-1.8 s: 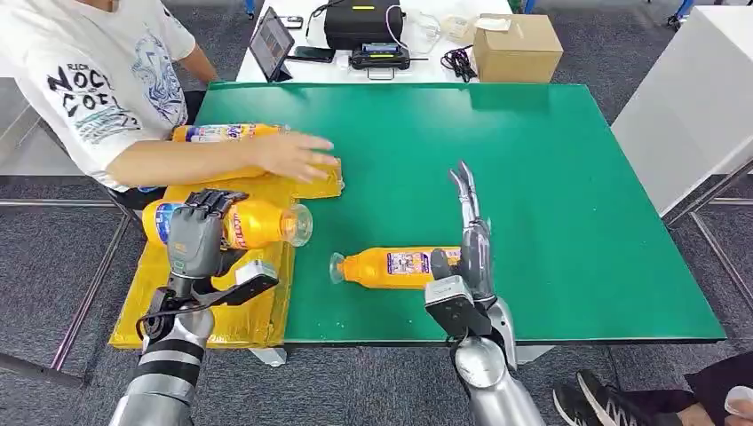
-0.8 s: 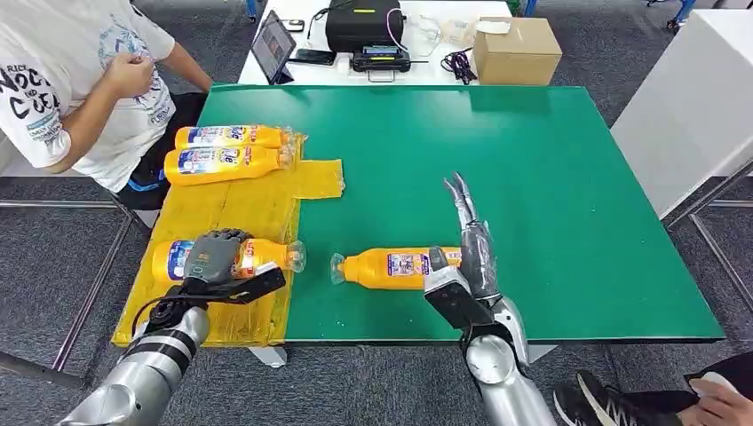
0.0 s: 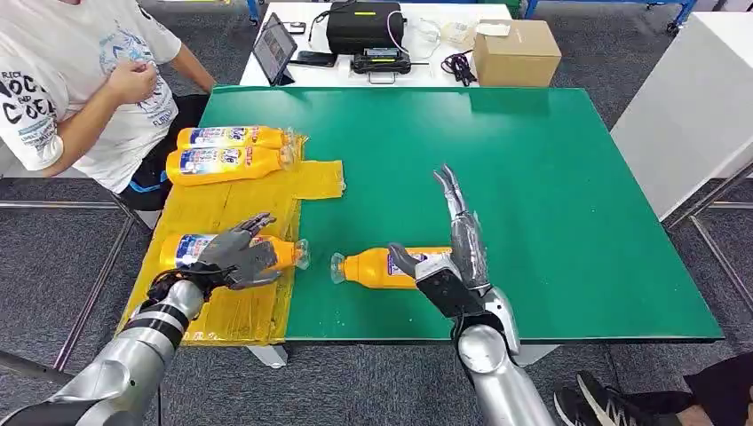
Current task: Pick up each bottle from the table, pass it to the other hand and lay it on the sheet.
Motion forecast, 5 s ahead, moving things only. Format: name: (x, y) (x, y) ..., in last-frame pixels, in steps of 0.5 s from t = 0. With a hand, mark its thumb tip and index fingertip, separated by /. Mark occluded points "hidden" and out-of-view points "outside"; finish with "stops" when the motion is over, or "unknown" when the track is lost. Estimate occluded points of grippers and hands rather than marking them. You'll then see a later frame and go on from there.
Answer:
orange detergent bottle: (232, 253) (232, 253) (232, 253) (232, 253) (232, 253) (218, 213) (217, 191) stops
orange detergent bottle: (406, 267) (406, 267) (406, 267) (407, 267) (408, 266) (412, 266) (428, 264) (431, 251) (454, 216) (419, 233) (341, 266)
left robot hand: (281, 274)/(274, 218) (260, 255)/(278, 220) (246, 244)/(265, 217) (252, 231)/(232, 190) (258, 219)/(198, 163) (273, 218)/(210, 155) (284, 219)/(223, 156) (287, 227)/(228, 167) (291, 242)/(236, 186) (325, 274)/(309, 202) (337, 278)/(322, 203)
right robot hand: (392, 246)/(445, 166) (387, 245)/(438, 166) (386, 251)/(431, 172) (402, 268)/(423, 197) (418, 285)/(415, 222) (426, 288)/(415, 237) (444, 285)/(434, 241) (443, 276)/(446, 234) (455, 255)/(487, 211) (427, 275)/(454, 224) (356, 309)/(370, 252)
human hand on the left: (140, 62)/(152, 68) (140, 67)/(149, 73) (114, 55)/(135, 56) (142, 133)/(152, 147) (170, 210)/(170, 237) (180, 191)/(178, 213) (175, 139)/(168, 152) (146, 16)/(127, 2) outside outside (168, 125)/(173, 139)

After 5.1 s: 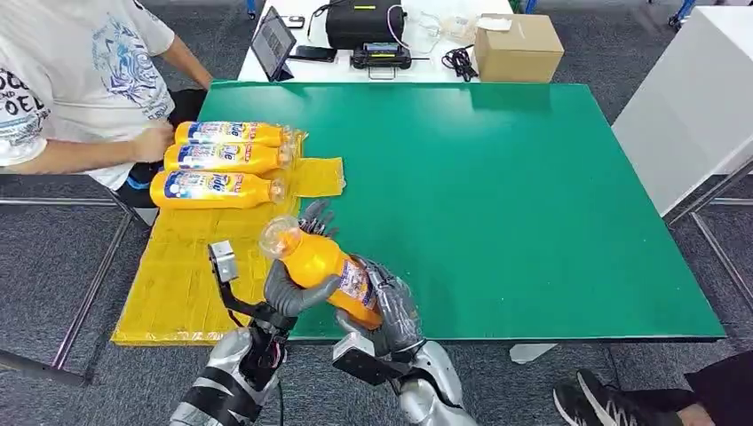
orange detergent bottle: (326, 273) (315, 268) (305, 266) (288, 265) (269, 253) (239, 233) (208, 229) (200, 235) (205, 248) (203, 249) (211, 251)
left robot hand: (339, 279)/(325, 204) (341, 279)/(323, 208) (332, 273)/(317, 217) (305, 264)/(296, 225) (284, 249)/(267, 213) (273, 228)/(238, 197) (243, 246)/(238, 202) (233, 257)/(238, 209) (241, 266)/(245, 226) (242, 266)/(242, 227) (272, 268)/(264, 214)
right robot hand: (341, 315)/(353, 258) (333, 309)/(344, 251) (326, 307)/(333, 249) (315, 312)/(324, 243) (315, 316)/(336, 235) (344, 298)/(358, 217) (386, 277)/(430, 173) (375, 265)/(448, 165) (362, 271)/(429, 172) (356, 277)/(419, 178) (356, 274)/(416, 178)
human hand on the right: outside outside outside outside outside outside (727, 397)/(722, 413) (691, 384)/(689, 402) (675, 373)/(680, 392) (701, 372)/(704, 392) (726, 372)/(725, 393)

